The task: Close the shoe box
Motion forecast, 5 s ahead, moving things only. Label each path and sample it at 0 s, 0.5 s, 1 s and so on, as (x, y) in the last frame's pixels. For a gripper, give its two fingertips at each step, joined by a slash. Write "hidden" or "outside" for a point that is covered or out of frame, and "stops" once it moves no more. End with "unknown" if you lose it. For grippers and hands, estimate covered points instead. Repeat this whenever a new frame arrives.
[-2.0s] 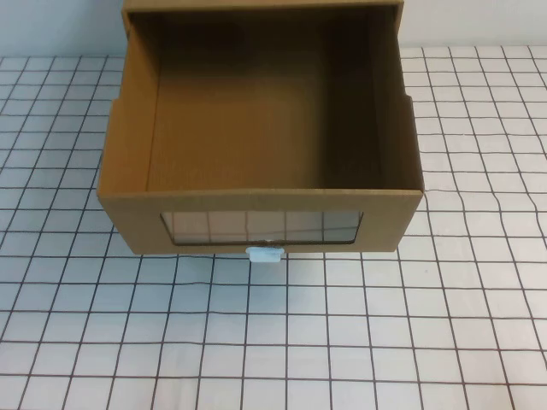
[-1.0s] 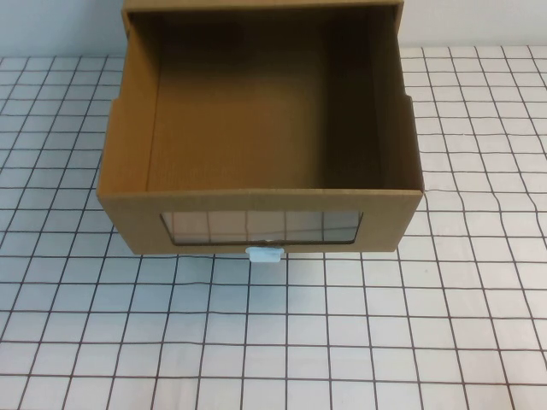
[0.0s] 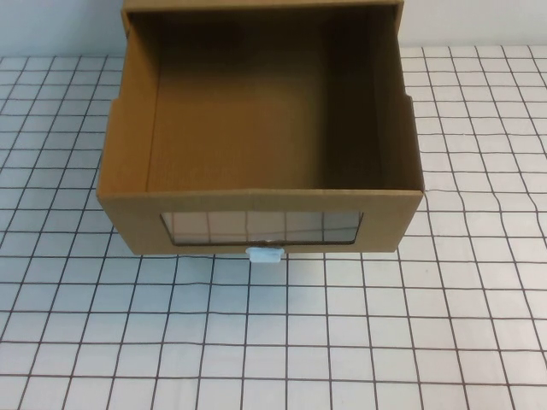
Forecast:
right gripper: outside outside outside outside outside outside outside outside outside (483, 43)/(484, 63) (337, 122)/(339, 138)

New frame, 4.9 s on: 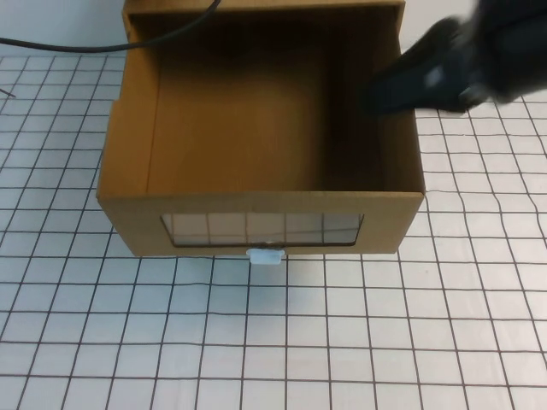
brown cardboard shoe box drawer: (261, 131) (261, 131) (261, 131) (261, 131) (261, 131) (262, 121) (264, 97) (265, 77) (266, 70) (265, 62) (265, 60)
right gripper: (362, 94)/(366, 111) (235, 236)/(234, 248) (177, 284)/(175, 294) (183, 266)/(181, 276) (198, 243)/(196, 253) (215, 203)/(214, 213) (239, 138)/(237, 146) (242, 93)/(240, 102) (244, 79)/(242, 87) (266, 21)/(265, 29) outside

